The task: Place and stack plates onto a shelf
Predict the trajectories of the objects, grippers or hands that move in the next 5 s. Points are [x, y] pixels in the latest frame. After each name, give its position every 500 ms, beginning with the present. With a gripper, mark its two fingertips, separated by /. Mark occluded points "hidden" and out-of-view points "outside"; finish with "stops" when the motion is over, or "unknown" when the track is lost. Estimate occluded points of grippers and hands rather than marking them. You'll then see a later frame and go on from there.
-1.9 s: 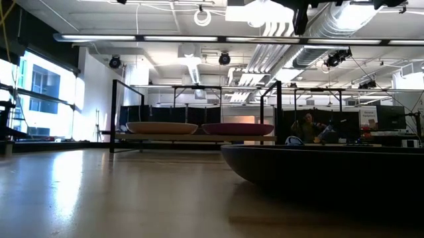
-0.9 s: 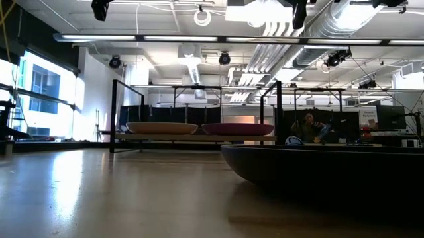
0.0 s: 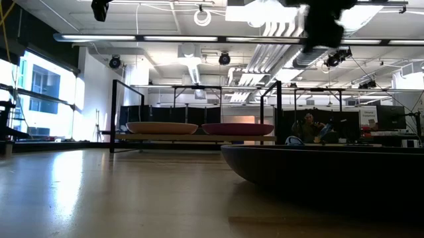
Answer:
black plate: [351, 173] [360, 175] [369, 176] [378, 177] [263, 81] [252, 49] [283, 63] [296, 72] [299, 89] [303, 99] [299, 107]
robot's right gripper: [305, 33]/[306, 52] [383, 117]/[390, 131] [377, 167]/[385, 172] [394, 160]/[394, 160] [249, 55]/[249, 55] [271, 48]/[271, 48] [314, 59]/[314, 59] [316, 62]/[316, 62] [324, 76]/[325, 76] [331, 97]/[331, 97] [327, 100]/[327, 100]

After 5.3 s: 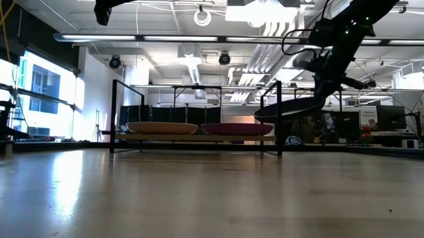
black plate: [290, 110] [273, 113] [259, 112] [250, 109] [241, 122] [238, 125] stops
robot's right gripper: [316, 103]/[316, 103] [300, 109]/[300, 109] [286, 110]/[286, 110] [279, 107]/[279, 107] [273, 103]/[281, 108] [290, 97]/[299, 102] [310, 64]/[316, 75] [289, 21]/[289, 35] [272, 84]/[273, 84] [276, 97]/[276, 97] [275, 95]/[275, 95]

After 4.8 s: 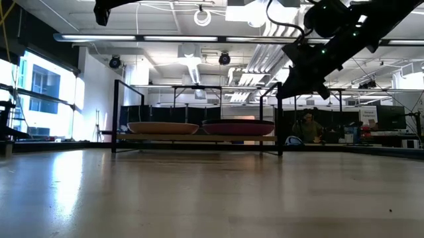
robot's left gripper: outside outside outside outside outside outside outside outside outside [104, 0]/outside [109, 23]/[109, 23]
robot's right gripper: [277, 98]/[277, 98] [266, 37]/[266, 37] outside outside outside outside outside outside outside outside outside

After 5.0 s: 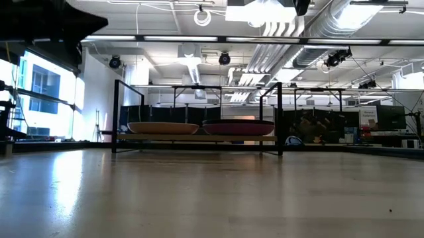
robot's left gripper: [109, 23]/[109, 23] [113, 38]/[113, 38] [111, 55]/[111, 55] stops
robot's right gripper: outside outside outside outside outside [336, 7]/[336, 7] [337, 21]/[337, 21] [338, 27]/[338, 27] [337, 39]/[337, 39] [337, 55]/[337, 55] [337, 55]/[337, 55]

